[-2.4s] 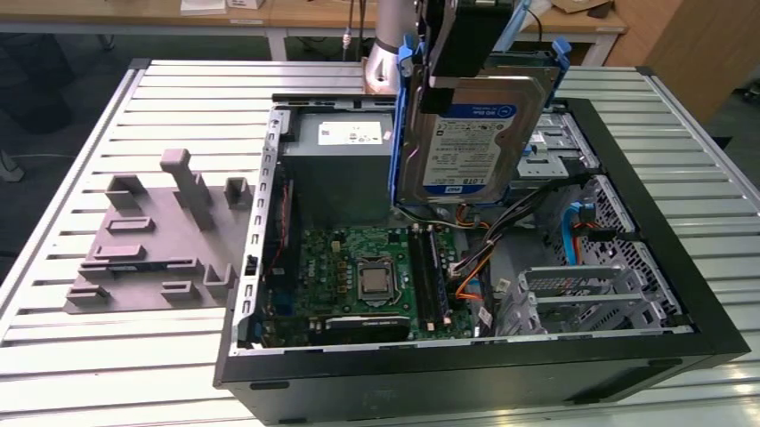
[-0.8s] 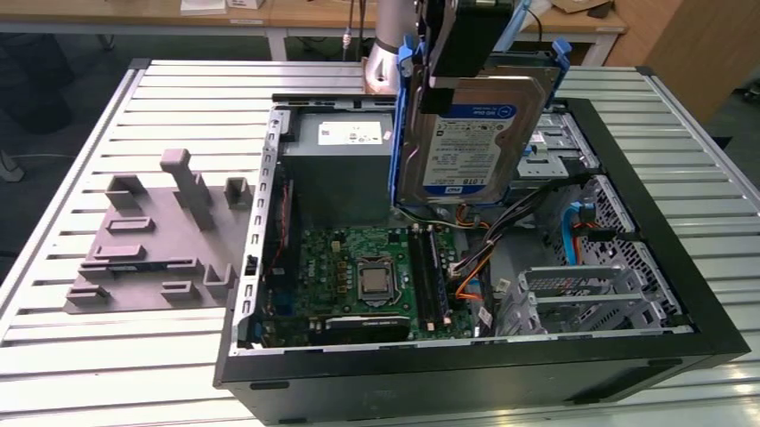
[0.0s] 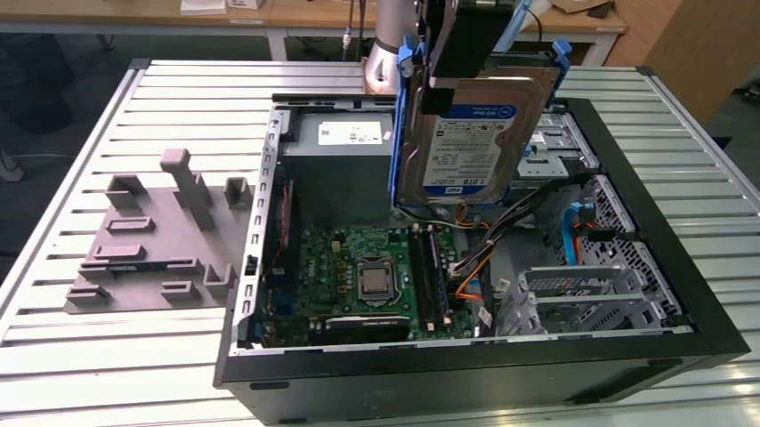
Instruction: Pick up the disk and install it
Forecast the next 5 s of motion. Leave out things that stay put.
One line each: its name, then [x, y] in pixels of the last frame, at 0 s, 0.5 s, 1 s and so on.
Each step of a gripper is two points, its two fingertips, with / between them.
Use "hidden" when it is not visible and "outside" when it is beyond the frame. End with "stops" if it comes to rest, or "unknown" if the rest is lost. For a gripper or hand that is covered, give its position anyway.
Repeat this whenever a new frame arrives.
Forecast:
hard disk in blue caddy: [468, 134] [468, 134] [468, 134] [468, 134] [468, 134] [469, 138] [471, 143] [473, 147] [474, 151] stops
black two-finger gripper: [436, 111]/[435, 97] [436, 112]/[435, 98] [436, 112]/[435, 98] [436, 112]/[435, 98] [436, 113]/[435, 98] [437, 117]/[436, 103] [438, 121]/[437, 107] [439, 126]/[437, 111] [439, 129]/[438, 114] [441, 129]/[440, 114] [447, 129]/[445, 114]

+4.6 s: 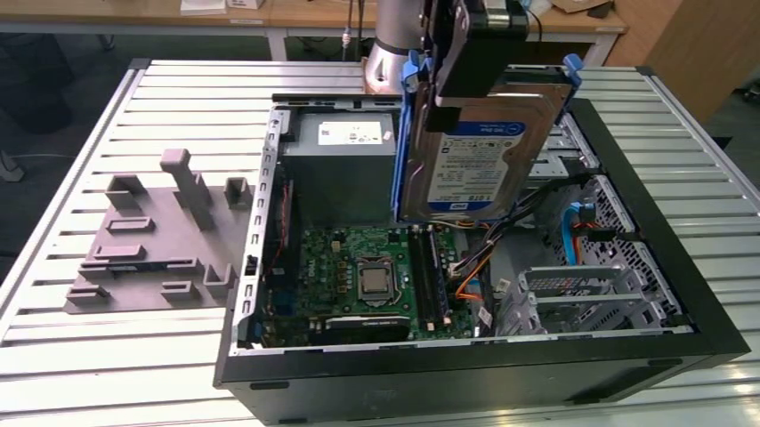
hard disk in blue caddy: [475, 151] [480, 151] [484, 153] [487, 160] [491, 172] [499, 179] [508, 181] [512, 183] [514, 190] [525, 196] [540, 200]
black two-finger gripper: [442, 129]/[441, 114] [448, 129]/[447, 114] [452, 132]/[451, 117] [453, 140]/[452, 124] [457, 153]/[455, 137] [465, 161]/[463, 144] [477, 164]/[475, 147] [481, 165]/[479, 148] [483, 173]/[481, 157] [496, 179]/[493, 163] [514, 184]/[511, 167]

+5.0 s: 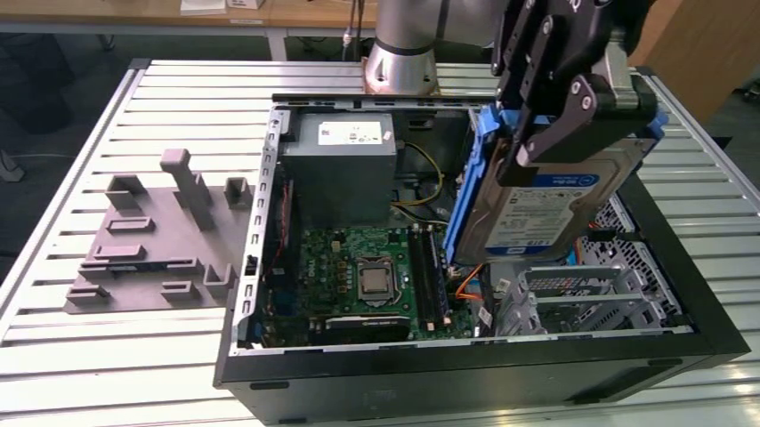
hard disk in blue caddy: [540, 200] [542, 201] [543, 201] [545, 202] [545, 202] [545, 202] [545, 202] [547, 203] [557, 211] [565, 214] [572, 215]
black two-finger gripper: [514, 184]/[511, 167] [516, 185]/[512, 168] [518, 185]/[514, 168] [520, 186]/[516, 168] [520, 186]/[517, 168] [520, 186]/[517, 168] [520, 186]/[517, 168] [522, 188]/[519, 170] [533, 196]/[529, 178] [542, 200]/[538, 182] [550, 201]/[546, 183]

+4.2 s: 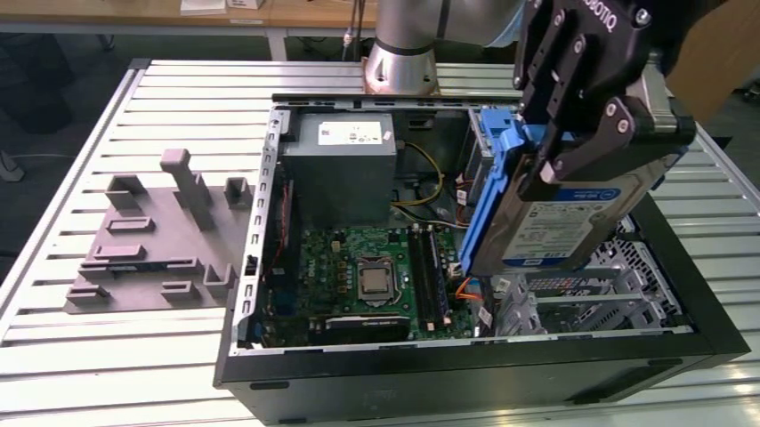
hard disk in blue caddy: [560, 213] [568, 214] [575, 215] [582, 216] [589, 217] [598, 220] [606, 222] [615, 225] [622, 228] [626, 230] [631, 233]
black two-finger gripper: [537, 199]/[533, 181] [545, 200]/[541, 182] [553, 201]/[549, 183] [562, 202]/[557, 184] [570, 203]/[565, 185] [581, 207]/[576, 189] [591, 211]/[586, 192] [602, 215]/[596, 196] [610, 218]/[604, 199] [615, 221]/[609, 202] [621, 225]/[615, 206]

